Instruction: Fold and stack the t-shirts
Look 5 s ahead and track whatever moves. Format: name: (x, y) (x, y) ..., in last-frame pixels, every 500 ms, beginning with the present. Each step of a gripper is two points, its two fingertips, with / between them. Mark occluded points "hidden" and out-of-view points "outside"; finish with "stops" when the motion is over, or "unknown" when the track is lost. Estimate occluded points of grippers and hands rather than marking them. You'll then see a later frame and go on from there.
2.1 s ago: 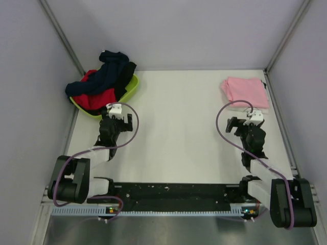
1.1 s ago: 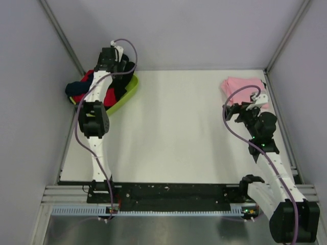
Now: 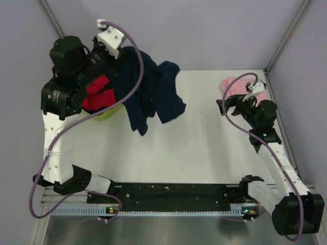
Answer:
navy blue t-shirt: (148, 90) (160, 115) (166, 132) (168, 121) (170, 110) (172, 112) (182, 123) (184, 125) (186, 124) (200, 111) (190, 106)
robot's left gripper: (126, 51)/(126, 51) (147, 94)/(156, 101) (133, 123)/(142, 131) (142, 138)/(142, 138) (105, 82)/(105, 82) (101, 79)/(102, 79) (127, 91)/(135, 100) (131, 132)/(133, 144) (138, 135)/(138, 135) (117, 89)/(117, 89) (84, 71)/(84, 71)
robot's right gripper: (217, 99)/(234, 95) (203, 108)/(219, 100) (190, 133)/(200, 126) (197, 126)/(197, 125) (227, 79)/(228, 79) (235, 83)/(236, 82) (216, 98)/(228, 94) (227, 126)/(239, 125) (232, 132)/(232, 132) (257, 78)/(258, 78) (274, 69)/(275, 69)

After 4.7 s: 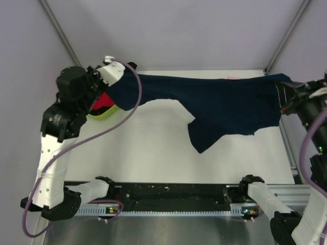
navy blue t-shirt: (208, 102) (179, 109) (194, 88) (209, 68) (203, 121) (188, 141) (188, 139) (188, 138) (188, 139) (186, 145) (185, 146)
robot's left gripper: (97, 76)/(97, 76) (94, 62)/(94, 62) (99, 35)/(99, 35) (93, 51)/(93, 51) (86, 80)/(86, 80) (127, 106)/(127, 106) (132, 98)/(134, 102) (137, 101)/(138, 107) (135, 105)/(135, 105) (124, 101)/(124, 101) (123, 108)/(123, 108)
robot's right gripper: (278, 77)/(279, 77) (256, 47)/(256, 47) (261, 17)/(262, 17) (284, 32)/(284, 32) (295, 52)/(296, 51) (231, 79)/(231, 79) (224, 90)/(224, 90) (222, 94)/(223, 94) (224, 93)/(224, 93) (224, 119)/(225, 119) (221, 139)/(221, 139)

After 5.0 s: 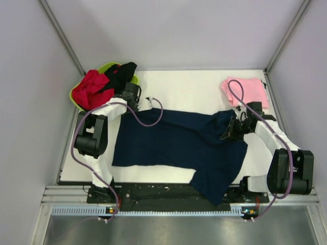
navy blue t-shirt: (185, 146) (185, 146) (185, 146) (185, 146) (186, 146) (185, 146) (185, 146) (186, 146) (188, 144) (184, 134) (185, 131)
robot's left gripper: (123, 108)/(123, 108) (134, 104)/(135, 111) (136, 116)/(137, 124) (126, 107)/(129, 115) (126, 117)/(126, 117) (122, 108)/(127, 121) (113, 152)/(116, 165) (114, 156)/(115, 158) (115, 152)/(115, 152) (118, 131)/(118, 131) (120, 120)/(120, 120)
robot's right gripper: (221, 139)/(221, 139) (233, 141)/(239, 145) (231, 129)/(238, 133) (227, 122)/(228, 122) (234, 119)/(235, 119) (222, 110)/(233, 110) (192, 179)/(195, 165) (201, 192)/(212, 183) (207, 187)/(207, 186) (205, 145)/(205, 145) (218, 127)/(218, 126)

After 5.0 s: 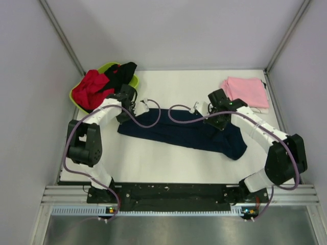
robot's left gripper: (120, 121)/(120, 121) (118, 123)/(118, 124) (119, 116)/(123, 123) (192, 107)/(192, 115) (207, 121)/(207, 130) (210, 121)/(210, 121) (204, 112)/(204, 112) (198, 108)/(202, 115) (169, 97)/(172, 106) (123, 128)/(125, 141) (120, 139)/(120, 139)
robot's right gripper: (218, 126)/(218, 126) (216, 117)/(216, 114) (224, 102)/(231, 99) (220, 118)/(227, 120) (223, 121)/(224, 121) (223, 121)/(224, 121) (226, 115)/(226, 115) (227, 113)/(233, 114) (232, 105)/(243, 106) (228, 112)/(237, 113) (226, 119)/(226, 119)

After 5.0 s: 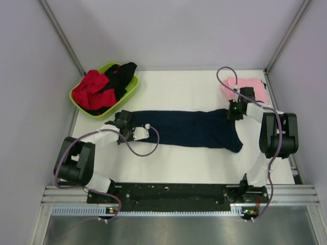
navy blue t-shirt: (182, 129) (170, 134) (165, 133) (161, 132) (168, 124) (171, 120) (174, 121) (174, 125) (174, 127) (176, 125) (178, 120)
robot's left gripper: (121, 138)/(121, 138) (113, 170)/(113, 172) (129, 160)/(128, 177) (115, 129)/(119, 134) (110, 138)/(116, 144) (129, 143)/(133, 153) (135, 156)/(135, 156) (135, 158)/(135, 167) (140, 161)/(135, 173) (147, 167)/(140, 177) (153, 153)/(153, 153)
robot's right gripper: (226, 119)/(226, 119) (201, 104)/(201, 104) (188, 89)/(194, 89) (206, 94)/(217, 93) (210, 105)/(210, 105) (204, 87)/(216, 85) (181, 130)/(186, 114) (176, 184)/(169, 171) (167, 180)/(167, 180) (177, 182)/(177, 181) (181, 157)/(181, 157)

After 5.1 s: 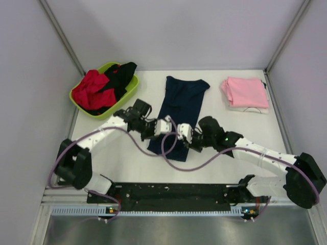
navy blue t-shirt: (179, 118) (179, 112) (179, 111) (179, 111) (179, 111) (181, 109) (174, 127) (171, 131) (173, 125) (174, 122) (174, 121)
robot's left gripper: (157, 139)/(157, 139) (163, 109)/(163, 109) (163, 109)/(164, 111) (159, 92)/(161, 95) (157, 129)/(156, 138) (157, 132)/(157, 132) (147, 150)/(147, 150) (149, 124)/(149, 124) (159, 107)/(159, 107) (155, 90)/(160, 97) (162, 101)/(165, 105)
robot's right gripper: (184, 146)/(184, 145) (192, 117)/(192, 117) (195, 113)/(196, 111) (202, 102)/(208, 98) (184, 147)/(185, 137) (186, 142)/(186, 142) (187, 157)/(187, 156) (192, 128)/(192, 128) (196, 114)/(197, 114) (201, 112)/(205, 110) (202, 112)/(213, 113)

